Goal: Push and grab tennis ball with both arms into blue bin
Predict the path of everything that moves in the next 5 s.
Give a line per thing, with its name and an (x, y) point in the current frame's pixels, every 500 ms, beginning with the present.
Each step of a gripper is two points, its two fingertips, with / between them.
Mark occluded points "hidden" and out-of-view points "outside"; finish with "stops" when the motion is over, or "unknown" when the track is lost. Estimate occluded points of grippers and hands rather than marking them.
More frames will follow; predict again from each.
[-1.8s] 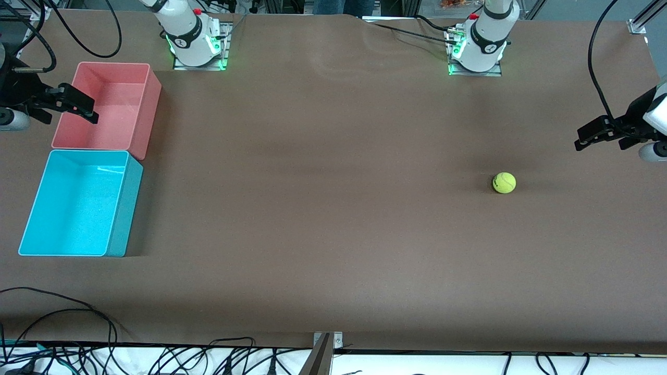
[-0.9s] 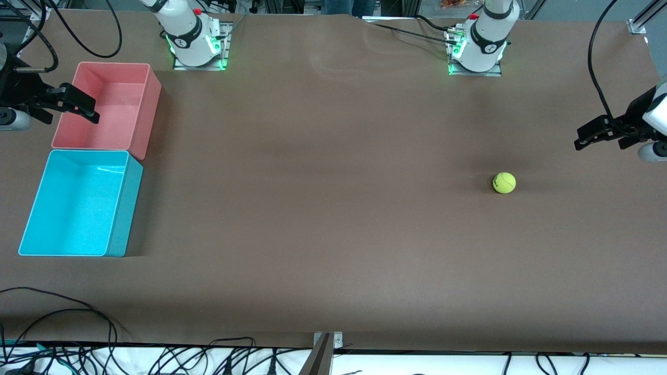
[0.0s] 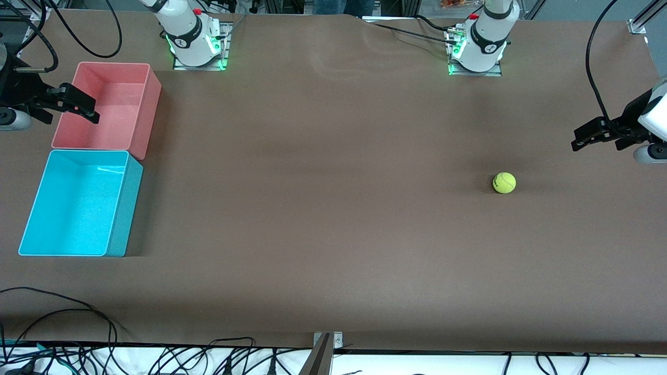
robot's left gripper: (575, 146)/(616, 145) (575, 146)/(615, 145) (575, 146)/(616, 145) (576, 146)/(616, 145) (573, 148)/(613, 147) (578, 150)/(602, 149) (589, 151)/(590, 151) (573, 162)/(573, 161) (553, 177)/(553, 176) (530, 177)/(530, 177) (521, 183)/(521, 183)

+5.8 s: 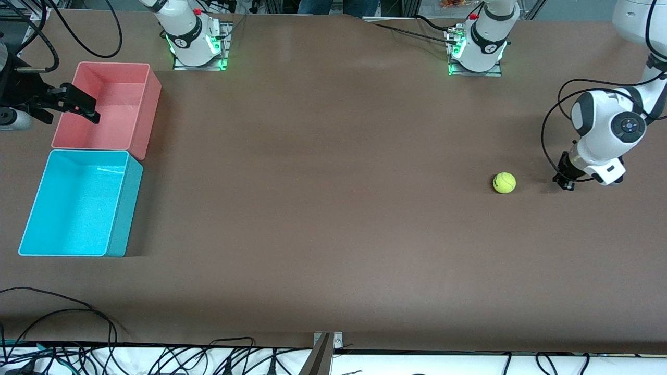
yellow-green tennis ball: (504, 183) (469, 184) (433, 185) (397, 186) (368, 185) (344, 183) (336, 181) (330, 179) stops
robot's left gripper: (554, 181)/(554, 181) (500, 179)/(500, 179) (502, 178)/(502, 178) (502, 179)/(502, 179) (503, 179)/(503, 179) (523, 186)/(523, 186) (556, 186)/(557, 186) (568, 182)/(578, 180) (576, 184)/(612, 177) (579, 175)/(619, 173) (590, 165)/(629, 163)
robot's right gripper: (53, 120)/(96, 119) (53, 120)/(96, 119) (53, 120)/(96, 119) (53, 120)/(96, 119) (55, 120)/(98, 120) (82, 127)/(122, 125) (153, 128)/(192, 126) (217, 152)/(252, 149) (283, 162)/(314, 158) (309, 175)/(338, 169) (313, 181)/(340, 174)

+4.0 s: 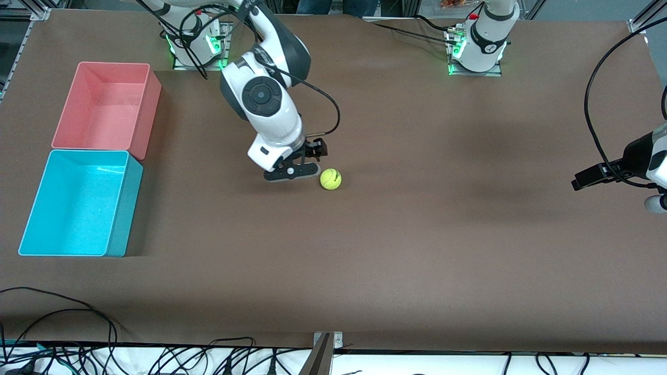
yellow-green tennis ball: (330, 179) (330, 179) (330, 179) (330, 179) hidden hidden (294, 178) (207, 175) (112, 167) (83, 164) (94, 167)
robot's left gripper: (575, 184)/(613, 177) (579, 174)/(619, 172) (591, 165)/(630, 163) (598, 166)/(637, 163) (592, 160)/(634, 157) stops
robot's right gripper: (285, 163)/(316, 159) (310, 175)/(339, 169) (313, 181)/(340, 174) (318, 183)/(344, 175) (320, 189)/(335, 183) (311, 187)/(326, 182) (281, 179)/(299, 174) (196, 174)/(217, 169) (96, 167)/(118, 160) (78, 163)/(98, 159) (94, 166)/(111, 164)

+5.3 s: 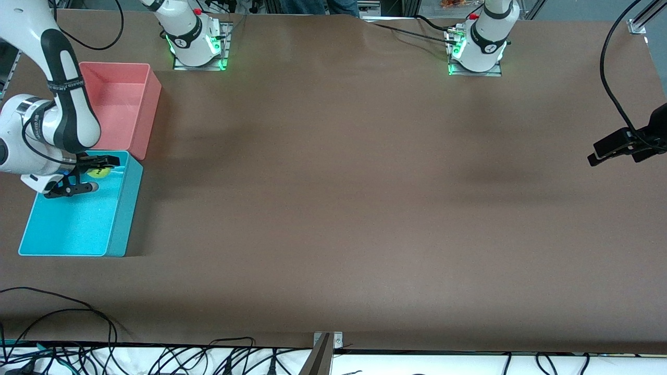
yellow-green tennis ball: (99, 168) (107, 171) (112, 172) stops
robot's left gripper: (592, 160)/(633, 157) (592, 160)/(633, 157) (593, 161)/(634, 157) (591, 159)/(632, 156) (576, 147)/(616, 145) (575, 144)/(618, 142) (567, 141)/(609, 139) stops
robot's right gripper: (96, 168)/(113, 165) (104, 170)/(120, 168) (93, 172)/(120, 168) (65, 168)/(95, 163) (47, 168)/(81, 158) (65, 160)/(101, 147) (80, 151)/(118, 144) (70, 118)/(107, 116) (59, 112)/(99, 110) (53, 121)/(94, 119) (51, 122)/(91, 122)

